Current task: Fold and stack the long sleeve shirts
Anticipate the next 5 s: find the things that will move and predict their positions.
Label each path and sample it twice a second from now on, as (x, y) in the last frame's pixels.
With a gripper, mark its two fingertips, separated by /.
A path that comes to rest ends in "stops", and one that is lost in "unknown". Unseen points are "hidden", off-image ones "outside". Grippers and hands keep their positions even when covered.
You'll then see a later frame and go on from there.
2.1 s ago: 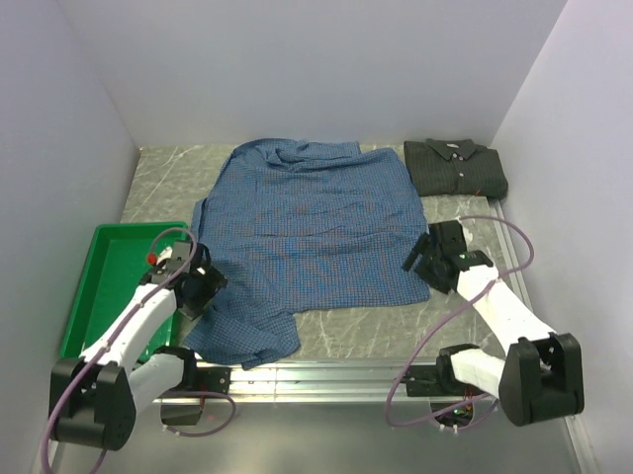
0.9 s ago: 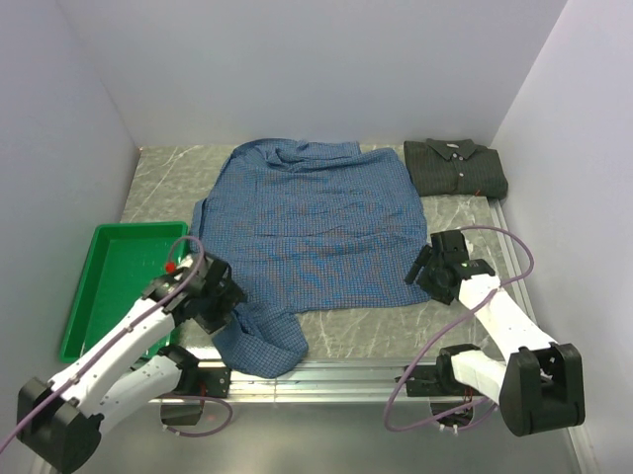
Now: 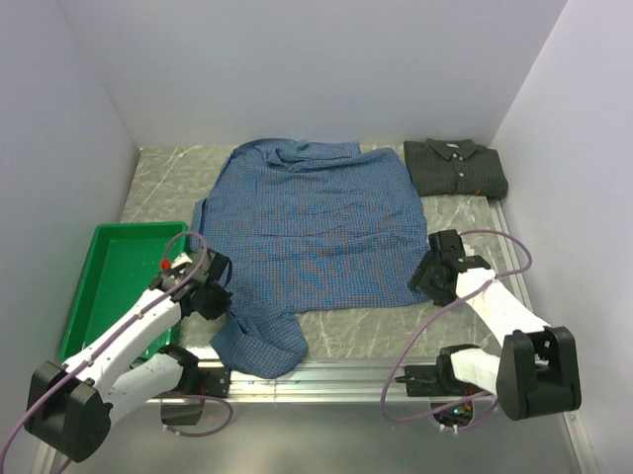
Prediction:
blue checked long sleeve shirt: (306, 243) (306, 243) (306, 243) (305, 243) (304, 239) (303, 231) (301, 224) stops
robot's left gripper: (225, 309)/(227, 307) (225, 307)/(227, 305) (224, 304)/(224, 303) (219, 305)/(219, 305) (211, 293)/(211, 293) (206, 254)/(206, 254) (209, 233)/(209, 233) (211, 225)/(212, 224) (191, 204)/(212, 182) (203, 255)/(224, 236) (209, 267)/(228, 248)
robot's right gripper: (414, 289)/(434, 302) (414, 295)/(432, 307) (421, 298)/(422, 299) (425, 296)/(425, 296) (426, 277)/(426, 277) (419, 250)/(419, 250) (409, 218)/(409, 218) (410, 218)/(413, 219) (416, 195)/(434, 206) (420, 252)/(433, 269) (413, 250)/(421, 267)

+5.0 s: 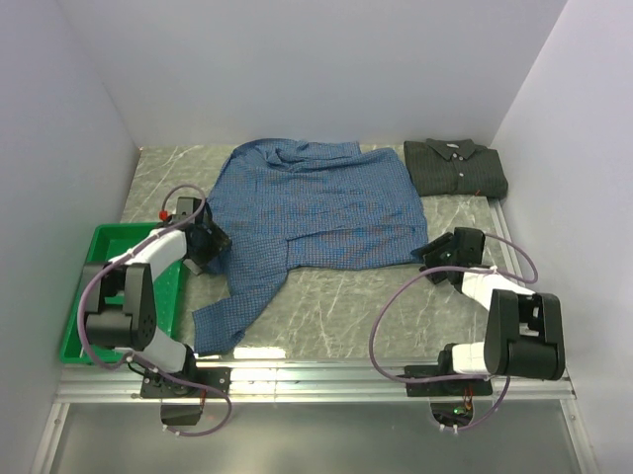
robot's left gripper: (209, 268)/(228, 249) (207, 271)/(225, 250) (204, 296)/(223, 273) (204, 270)/(224, 247) (190, 258)/(216, 236) (168, 249)/(198, 229) (167, 253)/(197, 232) (167, 252)/(197, 232) (167, 252)/(197, 232) (168, 253)/(198, 232) (179, 254)/(208, 235)
robot's right gripper: (413, 252)/(421, 267) (427, 268)/(427, 268) (441, 269)/(448, 281) (391, 241)/(401, 248) (313, 254)/(325, 251) (247, 310)/(256, 297) (236, 332)/(240, 323) (233, 336)/(233, 335) (250, 306)/(250, 306) (288, 259)/(288, 259) (302, 245)/(302, 245)

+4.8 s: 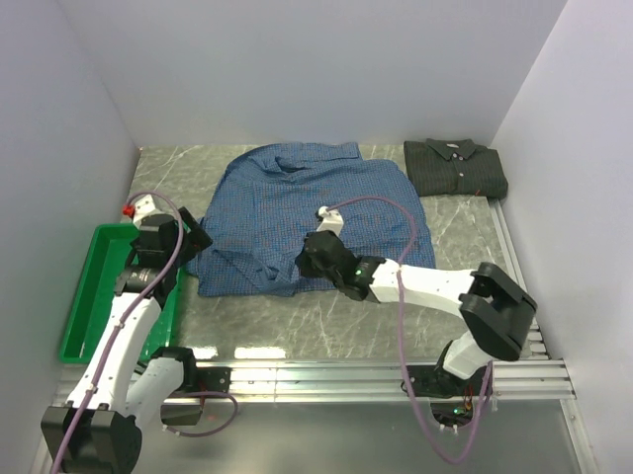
robot's left gripper: (174, 252)/(204, 233) (182, 255)/(212, 237) (182, 254)/(211, 237) (180, 253)/(209, 235) (181, 254)/(211, 236) (182, 254)/(211, 236) (182, 254)/(211, 236) (183, 254)/(213, 236) (187, 253)/(216, 236) (197, 258)/(225, 241) (217, 283)/(239, 262)
robot's right gripper: (298, 259)/(298, 259) (297, 224)/(297, 224) (275, 225)/(275, 225) (278, 313)/(285, 304) (291, 266)/(315, 265) (288, 269)/(307, 276) (290, 267)/(290, 267) (285, 160)/(285, 160) (270, 133)/(270, 133) (263, 113)/(263, 113) (263, 173)/(263, 173)

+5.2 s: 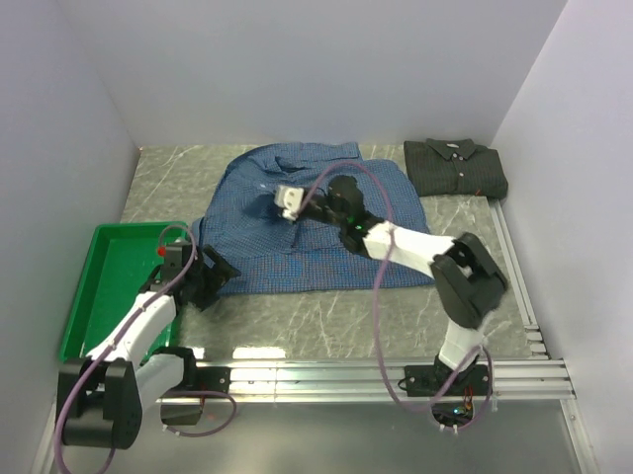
robot's left gripper: (219, 296)/(239, 273) (216, 295)/(235, 270) (207, 273)/(231, 252) (214, 277)/(235, 254) (216, 280)/(234, 254) stops
robot's right gripper: (272, 193)/(272, 193) (304, 240)/(305, 230) (315, 244)/(339, 237) (319, 260)/(334, 267) (316, 273)/(329, 280) (314, 278)/(324, 282) (320, 279)/(320, 279) (335, 252)/(335, 252) (374, 259)/(374, 259) (380, 249)/(380, 249) (379, 240)/(398, 246)

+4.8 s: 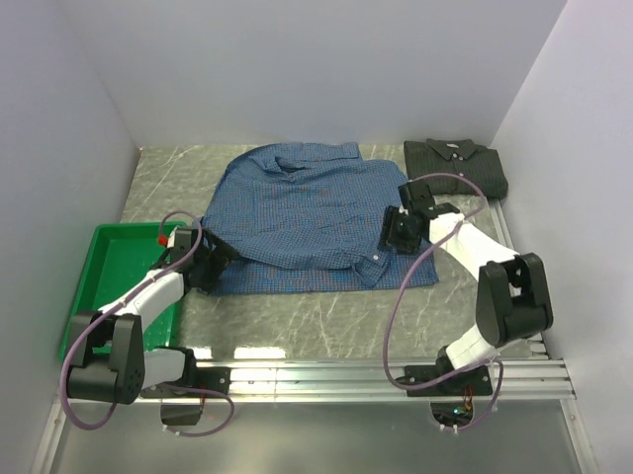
robot's left gripper: (220, 280)/(238, 255) (219, 280)/(238, 255) (219, 281)/(238, 255) (219, 281)/(238, 256) (218, 283)/(237, 258) (217, 279)/(236, 254) (223, 264)/(243, 240) (232, 257)/(246, 240) (231, 250)/(238, 241) (218, 272)/(233, 251) (213, 285)/(230, 259)
robot's right gripper: (379, 247)/(397, 252) (380, 262)/(394, 271) (373, 257)/(384, 265) (378, 261)/(378, 261) (388, 256)/(388, 256) (391, 248)/(404, 255) (381, 260)/(393, 265) (375, 268)/(385, 272) (382, 272)/(382, 272) (382, 275)/(389, 278) (374, 245)/(388, 251)

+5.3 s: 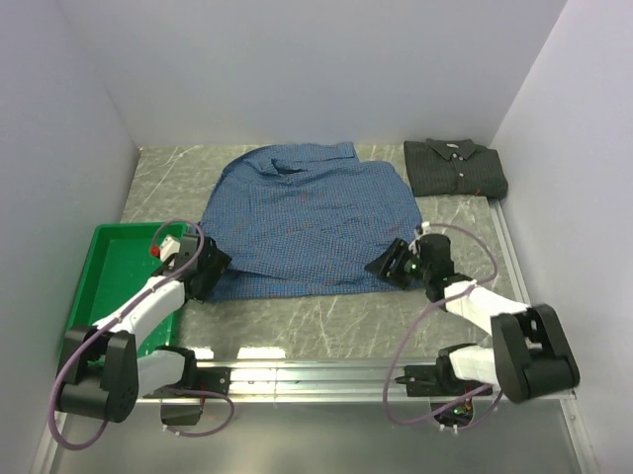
robot's left gripper: (209, 289)/(227, 263) (213, 261)/(234, 237) (246, 251)/(262, 235) (223, 271)/(234, 251) (219, 273)/(230, 252) (220, 273)/(229, 252) (219, 275)/(227, 254) (209, 259)/(224, 233) (227, 266)/(253, 247) (226, 281)/(253, 263) (232, 295)/(260, 278)
robot's right gripper: (366, 266)/(377, 274) (369, 254)/(380, 261) (294, 251)/(303, 256) (305, 270)/(314, 275) (255, 230)/(265, 233) (248, 242)/(258, 246) (288, 227)/(297, 233) (321, 213)/(334, 218) (366, 246)/(384, 246) (377, 269)/(395, 268) (388, 289)/(408, 290)

